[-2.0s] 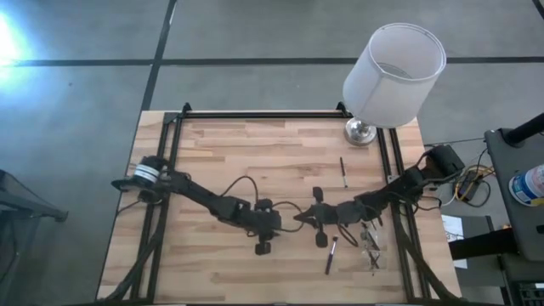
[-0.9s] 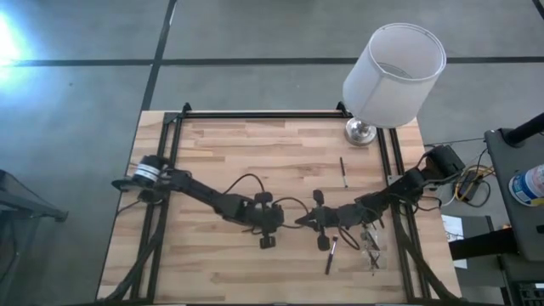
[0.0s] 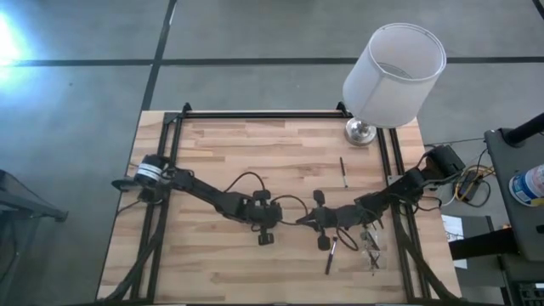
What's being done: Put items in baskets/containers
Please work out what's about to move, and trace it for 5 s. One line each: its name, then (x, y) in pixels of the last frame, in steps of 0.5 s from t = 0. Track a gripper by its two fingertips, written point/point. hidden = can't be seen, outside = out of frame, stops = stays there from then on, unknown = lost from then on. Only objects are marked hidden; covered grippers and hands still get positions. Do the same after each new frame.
slim dark makeup brush: hidden (277, 218) (277, 212) hidden hidden hidden hidden hidden hidden (369, 218) (369, 219)
robot's left gripper: (277, 219)/(277, 219) (280, 216)/(280, 216) (277, 210)/(277, 210) (279, 210)/(279, 210) (279, 211)/(279, 211) (262, 207)/(262, 210) (244, 202)/(244, 202) stops
robot's right gripper: (296, 222)/(296, 222) (294, 224)/(293, 222) (278, 222)/(278, 214) (264, 219)/(266, 210) (265, 217)/(265, 216) (281, 216)/(281, 216) (351, 195)/(351, 194) (373, 207)/(373, 207) (368, 216)/(369, 215) (368, 220)/(372, 215) (352, 184)/(354, 181)

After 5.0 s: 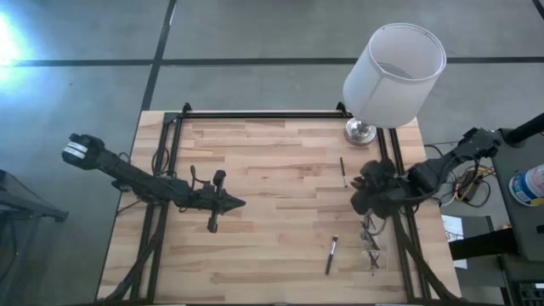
thin brush with silver ferrule: (343, 173) (343, 173) (343, 173) (341, 173) hidden hidden hidden (333, 178) (334, 177) (338, 176) (342, 175)
robot's right gripper: (352, 184)/(354, 181) (346, 180)/(349, 178) (344, 182)/(350, 180) (338, 186)/(342, 184) (331, 182)/(335, 180) (329, 186)/(331, 179) (327, 184)/(327, 179) (323, 177)/(323, 173) (328, 172)/(333, 167) (326, 173)/(330, 169) (338, 166)/(345, 163)

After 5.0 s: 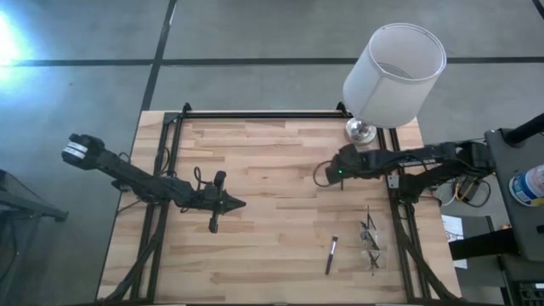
thin brush with silver ferrule: (342, 175) (343, 175) (344, 175) (345, 178) (344, 184) (344, 190) (355, 204) (364, 215) (366, 217) (367, 223) (367, 225)
robot's right gripper: (338, 166)/(345, 163) (338, 164)/(346, 163) (338, 164)/(342, 163) (338, 164)/(338, 163) (331, 166)/(331, 166) (335, 184)/(335, 184) (354, 206)/(354, 205) (362, 206)/(362, 206) (363, 212)/(363, 212) (365, 218)/(366, 216) (366, 222)/(367, 218)

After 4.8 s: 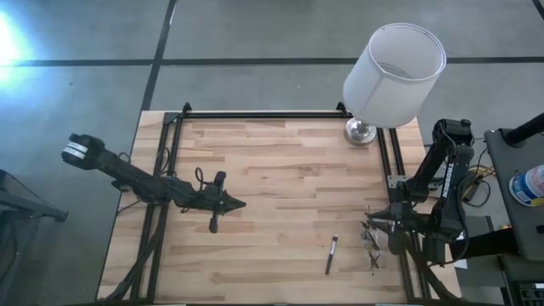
robot's right gripper: (367, 222)/(368, 217) (351, 218)/(351, 218) (323, 237)/(323, 237) (328, 258)/(331, 256) (328, 242)/(332, 235) (334, 243)/(334, 235) (336, 242)/(335, 236) (340, 241)/(339, 236) (333, 242)/(333, 236) (330, 242)/(336, 236) (325, 242)/(331, 237)

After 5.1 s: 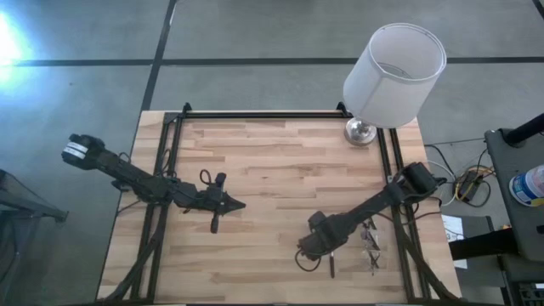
thick black and silver makeup brush: (332, 258) (331, 258) (327, 258) (283, 231) (253, 224) (252, 226) (256, 222) (255, 218) (255, 217) (255, 217) (264, 216)
robot's left gripper: (245, 205)/(245, 205) (245, 205)/(245, 205) (245, 205)/(245, 205) (236, 212)/(236, 212) (247, 224)/(246, 230) (257, 233)/(256, 238) (257, 231)/(257, 233) (257, 223)/(257, 225) stops
robot's right gripper: (325, 242)/(331, 237) (326, 243)/(332, 239) (322, 241)/(323, 241) (282, 225)/(282, 225) (253, 216)/(253, 216) (252, 218)/(252, 218) (253, 218)/(254, 215) (268, 221)/(268, 221) (262, 221)/(263, 212) (251, 222)/(252, 211) (251, 219)/(252, 217)

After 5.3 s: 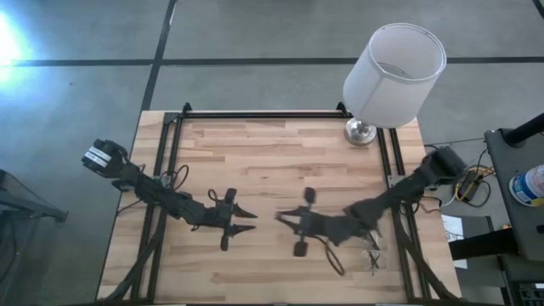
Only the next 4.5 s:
thick black and silver makeup brush: (278, 216) (322, 210) (366, 205) (369, 216) (371, 219) stops
robot's left gripper: (257, 218)/(256, 227) (254, 218)/(253, 226) (254, 218)/(253, 226) (254, 218)/(253, 226) (254, 218)/(253, 226) (254, 214)/(254, 219) (253, 213)/(253, 214) stops
robot's right gripper: (273, 217)/(273, 215) (338, 213)/(339, 211) (362, 205)/(363, 203) (366, 214)/(367, 212) (370, 216)/(372, 211) (372, 220)/(374, 214) (381, 218)/(382, 218) (376, 217)/(376, 217) (370, 214)/(370, 214) (361, 211)/(361, 211)

